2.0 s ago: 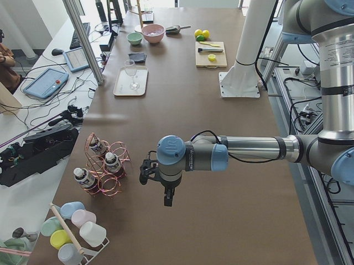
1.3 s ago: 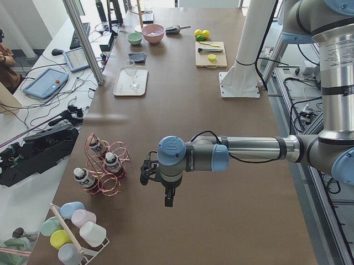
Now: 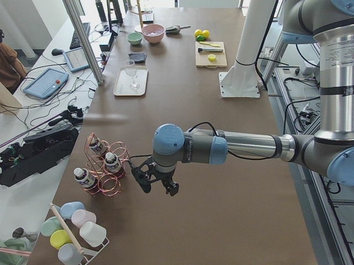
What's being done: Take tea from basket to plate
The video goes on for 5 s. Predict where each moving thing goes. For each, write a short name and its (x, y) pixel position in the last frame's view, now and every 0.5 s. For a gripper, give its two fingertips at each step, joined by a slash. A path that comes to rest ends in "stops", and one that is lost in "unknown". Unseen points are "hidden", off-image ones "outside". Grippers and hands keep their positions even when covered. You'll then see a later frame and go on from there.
robot's left gripper: (170, 194)/(158, 175) (140, 179)/(121, 166) (127, 169)/(106, 158) (112, 160)/(89, 151) (110, 161)/(87, 152) (110, 159)/(87, 150) (107, 154)/(85, 145) (98, 149)/(76, 141) (98, 148)/(77, 141) (97, 147)/(78, 141) (97, 149)/(81, 144)

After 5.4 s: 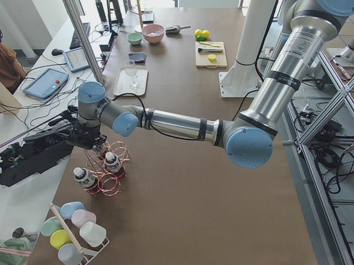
copper wire basket: (106, 167) (117, 148) (127, 129) (138, 113) (152, 94) (167, 75) (172, 70) (174, 72) (176, 73) (177, 75) (178, 77)
tea bottle with white cap: (100, 149) (109, 130) (118, 111) (130, 98) (144, 81) (159, 64) (164, 61) (166, 63) (168, 64) (169, 66) (169, 68)
tea bottle with white cap: (114, 165) (125, 145) (136, 125) (147, 111) (160, 92) (173, 74) (178, 69) (180, 69) (182, 70) (182, 73) (184, 74)
tea bottle with white cap: (87, 181) (99, 161) (111, 141) (124, 125) (141, 106) (158, 86) (165, 80) (167, 81) (169, 82) (170, 85) (171, 86)
robot's left gripper: (90, 147)/(85, 146) (89, 137)/(83, 136) (110, 105)/(105, 103) (138, 76)/(134, 75) (154, 61)/(150, 61) (166, 52)/(162, 51) (172, 47)/(169, 46) (174, 47)/(170, 46) (174, 50)/(170, 49) (174, 52)/(171, 52) (175, 54)/(172, 54)
robot's right gripper: (173, 1)/outside (169, 4)/(168, 0) (165, 8)/(162, 5) (166, 17)/(159, 14) (163, 19)/(155, 15) (167, 24)/(157, 20) (166, 26)/(154, 23) (166, 30)/(154, 26) (166, 33)/(155, 29) (167, 35)/(155, 32) (169, 39)/(158, 36)

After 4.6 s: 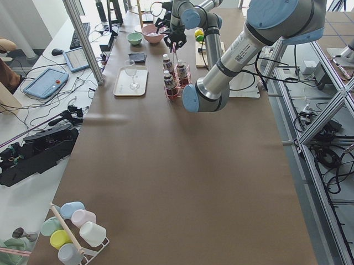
copper wire basket: (177, 76) (179, 77) (179, 78) (179, 78) (180, 78) (180, 79) (180, 79) (180, 79) (180, 79) (180, 79) (174, 83)
tea bottle with white cap: (169, 67) (170, 68) (170, 68) (171, 67) (171, 67) (171, 67) (171, 67) (171, 66) (168, 55) (164, 44) (153, 47)
tea bottle with white cap: (183, 73) (184, 74) (185, 75) (185, 75) (185, 76) (185, 76) (185, 76) (185, 76) (185, 76) (185, 76) (180, 81)
tea bottle with white cap: (170, 86) (172, 86) (172, 86) (172, 87) (173, 87) (173, 87) (173, 87) (173, 87) (173, 87) (173, 87) (166, 92)
robot's right gripper: (167, 36)/(156, 33) (169, 40)/(158, 36) (172, 43)/(161, 40) (176, 52)/(164, 49) (176, 56)/(164, 54) (174, 59)/(164, 57) (173, 59)/(164, 57) (169, 57)/(165, 57) (166, 48)/(162, 47) (161, 29)/(157, 29) (146, 14)/(142, 13)

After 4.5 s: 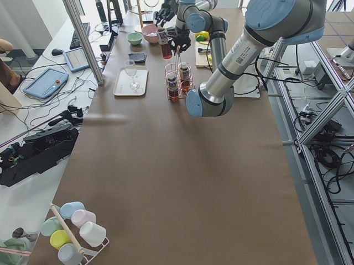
copper wire basket: (180, 79) (174, 83) (168, 87) (161, 93) (145, 112) (127, 128) (115, 142) (104, 156) (94, 169) (94, 168) (95, 166)
tea bottle with white cap: (164, 44) (153, 47) (142, 51) (132, 54) hidden (136, 63) stops
tea bottle with white cap: (185, 76) (180, 81) (174, 85) (167, 91) (151, 110) (132, 125) (120, 139) (110, 152) (100, 165) stops
tea bottle with white cap: (173, 87) (166, 92) (159, 97) (151, 103) (131, 123) (111, 140) (98, 155) (86, 169) (75, 183) (74, 181) (75, 179)
robot's left gripper: (178, 57)/(175, 56) (178, 56)/(174, 55) (170, 55)/(167, 54) (160, 68)/(157, 67) (143, 88)/(139, 87) (116, 107)/(112, 106) (92, 127)/(86, 126) (83, 143)/(77, 142) (77, 151)/(72, 150) (78, 154)/(66, 151) (82, 150)/(60, 143)
robot's right gripper: (161, 29)/(157, 29) (146, 14)/(142, 13) (126, 20)/(122, 18) (128, 40)/(125, 38) (133, 51)/(130, 49) (134, 52)/(131, 50) (137, 51)/(129, 46) (138, 48)/(129, 43) (137, 42)/(130, 38) (142, 29)/(136, 25) (153, 15)/(151, 13)

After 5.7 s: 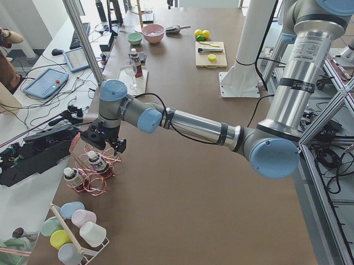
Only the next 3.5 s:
robot's left gripper: (112, 153)/(93, 143) (137, 162)/(125, 148) (151, 170)/(143, 153) (158, 168)/(155, 151) (163, 166)/(162, 149) (157, 165)/(155, 149) (159, 172)/(156, 155) (159, 174)/(156, 156)
robot's right gripper: (168, 9)/(171, 6) (177, 11)/(179, 6) stops

